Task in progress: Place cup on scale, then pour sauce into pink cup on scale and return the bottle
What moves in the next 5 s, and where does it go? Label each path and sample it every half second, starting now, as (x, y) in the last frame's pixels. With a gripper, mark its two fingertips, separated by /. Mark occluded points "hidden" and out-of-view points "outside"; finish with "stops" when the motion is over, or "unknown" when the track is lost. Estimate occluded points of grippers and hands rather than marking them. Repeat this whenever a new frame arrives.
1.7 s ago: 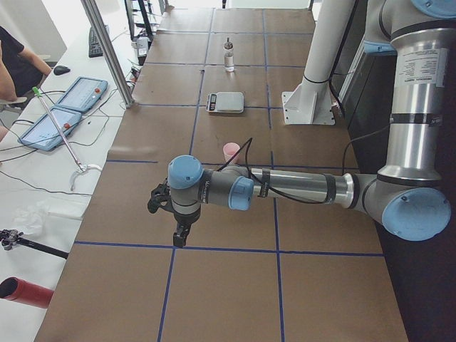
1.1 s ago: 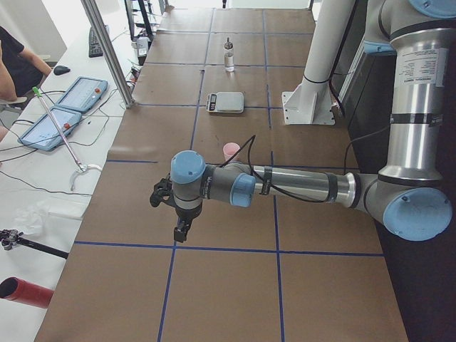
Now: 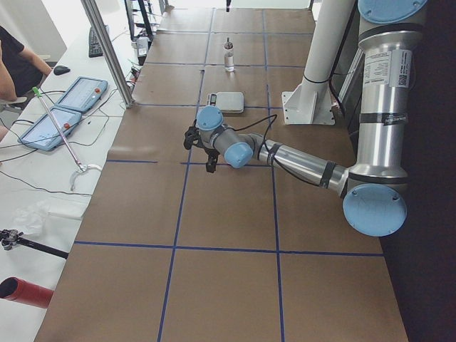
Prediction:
pink cup: hidden hidden hidden (231, 151) (230, 147) (228, 142) (228, 114) (227, 86) (229, 90) stops
robot's left gripper: (214, 169)/(220, 150) (231, 159)/(233, 141) (231, 165)/(232, 148) (232, 166)/(233, 150) (236, 162)/(236, 156) (234, 152)/(234, 152) (226, 107)/(226, 107) (231, 90)/(231, 89) (233, 92)/(233, 91) stops
robot's right gripper: (229, 13)/(229, 9) (229, 17)/(228, 14) (229, 20)/(228, 17) (230, 22)/(229, 19) (231, 22)/(229, 19) (231, 22)/(229, 19) (231, 22)/(229, 20) (234, 29)/(231, 27) (235, 31)/(233, 30) stops

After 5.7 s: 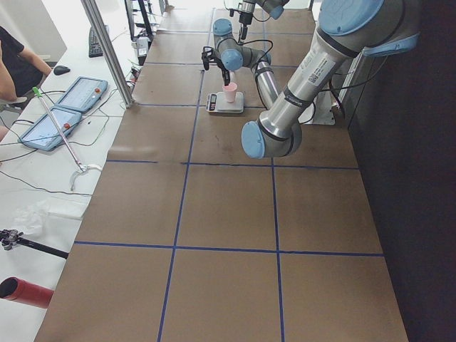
robot's right gripper: (242, 46)/(240, 44) (246, 55)/(244, 49) (241, 53)/(240, 45) (238, 53)/(237, 45) (237, 59)/(236, 51) (236, 60)/(235, 53) (235, 61)/(234, 54) (232, 60)/(232, 52) (229, 61)/(229, 53) stops

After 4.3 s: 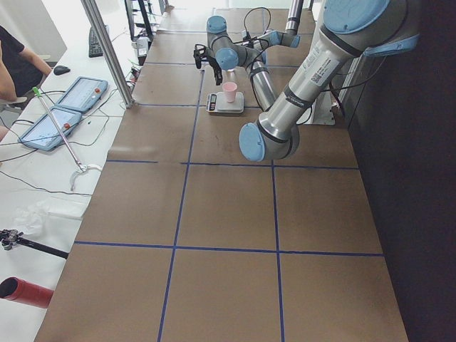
robot's left gripper: (219, 85)/(217, 78) (219, 85)/(217, 78) (219, 85)/(217, 78) (218, 84)/(217, 77) (215, 83)/(214, 76) (208, 87)/(207, 79) (202, 92)/(201, 84) (202, 95)/(200, 88) (203, 95)/(202, 87) stops
robot's right gripper: (229, 61)/(228, 53) (227, 61)/(227, 54) (224, 61)/(224, 55) (226, 60)/(225, 57) (224, 66)/(222, 61) (220, 72)/(219, 63) (219, 72)/(217, 61) (219, 70)/(216, 59) (222, 68)/(220, 58) (222, 64)/(220, 55) (221, 61)/(220, 53)

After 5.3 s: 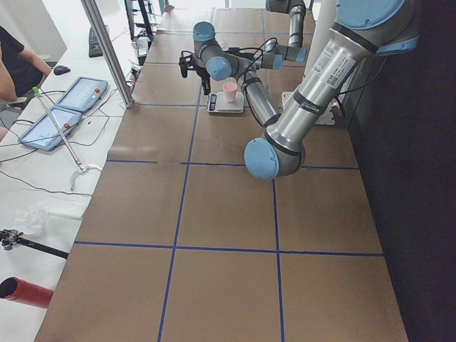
clear glass sauce bottle: (227, 65) (227, 65) (227, 65) hidden hidden hidden (228, 47) (228, 46) (228, 48) (227, 50) (227, 51)
robot's left gripper: (207, 95)/(206, 87) (206, 95)/(205, 87) (207, 94)/(206, 85) (209, 91)/(208, 83) (209, 90)/(207, 82) (208, 90)/(207, 81) (205, 87)/(204, 79) (204, 88)/(203, 79) (192, 102)/(191, 87) (168, 143)/(174, 126) (163, 174)/(175, 157)
robot's right gripper: (221, 60)/(220, 53) (221, 59)/(220, 51) (221, 60)/(220, 51) (222, 66)/(220, 56) (224, 72)/(222, 61) (223, 64)/(223, 55) (224, 53)/(225, 48) (225, 52)/(225, 46) (224, 52)/(225, 47) (223, 53)/(224, 48) (222, 57)/(224, 52)

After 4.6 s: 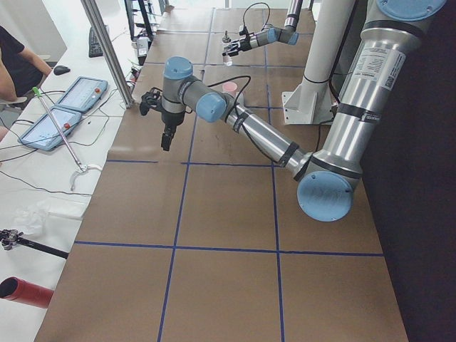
robot's left gripper: (167, 149)/(173, 132) (163, 175)/(175, 158) (163, 177)/(175, 160) (163, 177)/(175, 160) (163, 177)/(175, 160) (163, 177)/(174, 159) (163, 182)/(175, 164) (165, 188)/(176, 170) (160, 200)/(173, 181) (159, 199)/(172, 181) (161, 206)/(173, 187)
robot's right gripper: (223, 54)/(224, 49) (222, 58)/(223, 52) (222, 58)/(223, 53) (223, 58)/(224, 52) (225, 58)/(227, 51) (236, 60)/(235, 52) (241, 48)/(240, 42) (242, 39)/(239, 34) (228, 31)/(226, 26) (200, 20)/(200, 14) (191, 4)/outside

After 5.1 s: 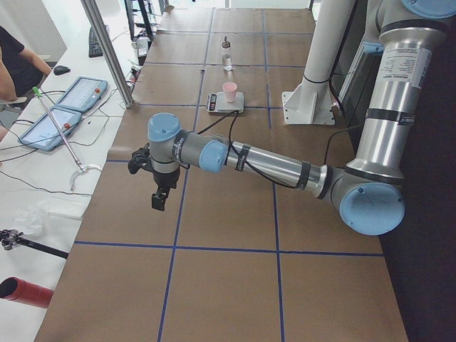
robot's left gripper: (162, 209)/(173, 189) (170, 227)/(180, 204) (181, 239)/(189, 214) (183, 242)/(190, 217) (187, 244)/(194, 219) (187, 245)/(193, 219) (189, 249)/(195, 224) (190, 253)/(196, 227) (192, 255)/(197, 229) (190, 252)/(196, 226) (188, 246)/(194, 221)
robot's right gripper: (194, 2)/outside outside (220, 1)/outside (223, 3)/outside (224, 3)/outside (225, 3)/outside (227, 3)/outside (226, 4)/outside (227, 5)/outside (229, 6)/(227, 1) (230, 7)/(229, 3)

